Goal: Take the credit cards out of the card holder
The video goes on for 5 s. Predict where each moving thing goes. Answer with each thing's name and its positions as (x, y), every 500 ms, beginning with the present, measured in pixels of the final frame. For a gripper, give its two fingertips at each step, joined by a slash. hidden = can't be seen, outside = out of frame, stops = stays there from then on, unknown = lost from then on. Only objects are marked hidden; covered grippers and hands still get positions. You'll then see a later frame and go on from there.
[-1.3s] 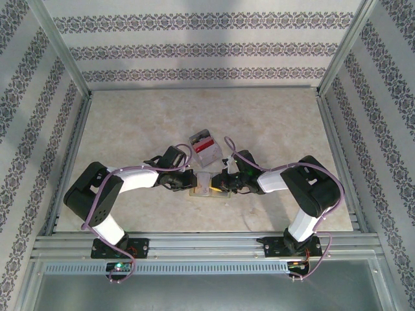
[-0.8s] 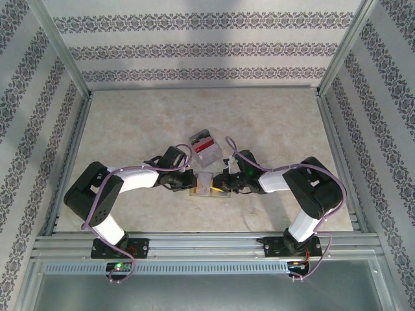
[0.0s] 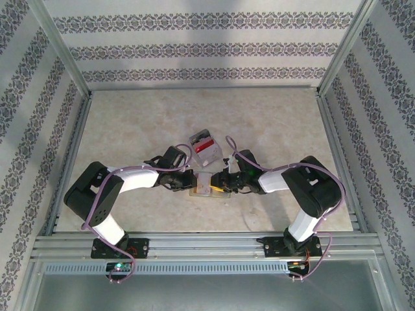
pale pink credit card: (204, 183) (206, 183) (208, 183) (213, 182) (220, 173) (223, 157) (223, 145) (215, 152) (209, 154) hidden hidden
robot's left gripper: (195, 186)/(196, 186) (195, 186)/(196, 186) (195, 186)/(196, 186) (195, 186)/(196, 186) (192, 179)/(196, 178) (179, 150)/(189, 152) (178, 139)/(189, 155) (186, 135)/(192, 155) (204, 150)/(206, 167) (208, 152)/(209, 163) (210, 158)/(210, 159)
robot's right gripper: (209, 184)/(211, 186) (207, 185)/(209, 186) (211, 185)/(211, 185) (218, 185)/(218, 185) (226, 180)/(226, 180) (231, 157)/(231, 157) (231, 148)/(232, 148) (229, 154)/(229, 154) (223, 160)/(223, 160) stops

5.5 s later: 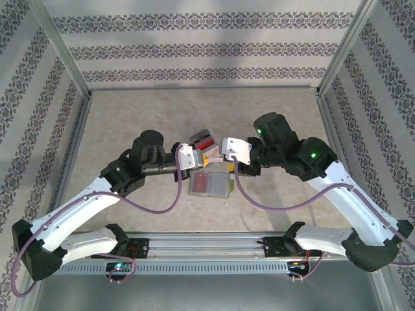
robot's left gripper: (208, 160)/(208, 161) (210, 159)/(210, 160) (210, 159)/(210, 160) (207, 155)/(210, 164) (183, 155)/(190, 168) (168, 159)/(177, 170) stops
robot's right gripper: (228, 166)/(229, 153) (226, 165)/(227, 151) (219, 160)/(219, 154) (220, 157)/(220, 157) (223, 161)/(223, 161) (214, 155)/(214, 155) (208, 152)/(208, 152) stops

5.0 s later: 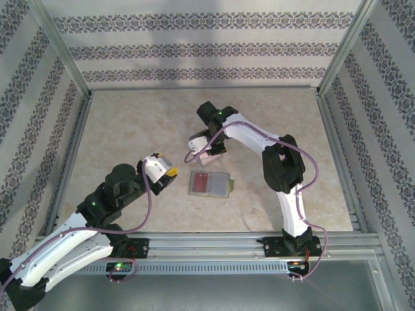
robot's left gripper: (168, 159)/(177, 168) (169, 158)/(177, 168) (169, 159)/(177, 168) (168, 158)/(177, 167) (166, 155)/(179, 166) (160, 155)/(179, 164) (158, 159)/(177, 161) (171, 172)/(184, 170) (185, 182)/(193, 180) (194, 179)/(201, 177) (197, 181)/(203, 179)
robot's right gripper: (209, 152)/(209, 152) (209, 152)/(208, 150) (209, 153)/(207, 148) (209, 149)/(207, 137) (217, 138)/(224, 119) (240, 139)/(263, 127) (260, 155)/(284, 156) (259, 172)/(279, 179) (255, 171)/(274, 180) stops

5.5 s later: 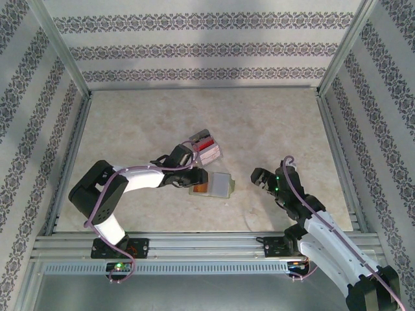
robot's left gripper: (202, 182)/(208, 180) (213, 180)/(219, 179) (225, 178)/(230, 177) (232, 175)/(238, 175) (191, 178)/(202, 176) (193, 185)/(202, 183) (195, 183)/(204, 182) (197, 183)/(206, 182) (210, 183)/(218, 182) (222, 184)/(230, 184) (229, 186)/(237, 186)

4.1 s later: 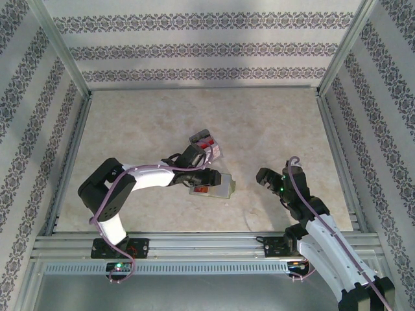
robot's left gripper: (213, 183)/(221, 182) (223, 185)/(231, 185) (229, 187)/(237, 187) (230, 188)/(238, 188) (230, 184)/(238, 184) (214, 164)/(223, 164) (179, 165)/(187, 163) (183, 175)/(186, 173) (189, 177)/(191, 176) (195, 179)/(196, 179) (196, 181)/(196, 180)
robot's right gripper: (262, 172)/(280, 182) (262, 173)/(280, 183) (262, 173)/(280, 182) (262, 173)/(280, 183) (263, 171)/(280, 182) (255, 166)/(269, 174) (241, 162)/(252, 169) (218, 166)/(229, 172) (208, 172)/(218, 177) (206, 173)/(216, 179) (204, 175)/(214, 181)

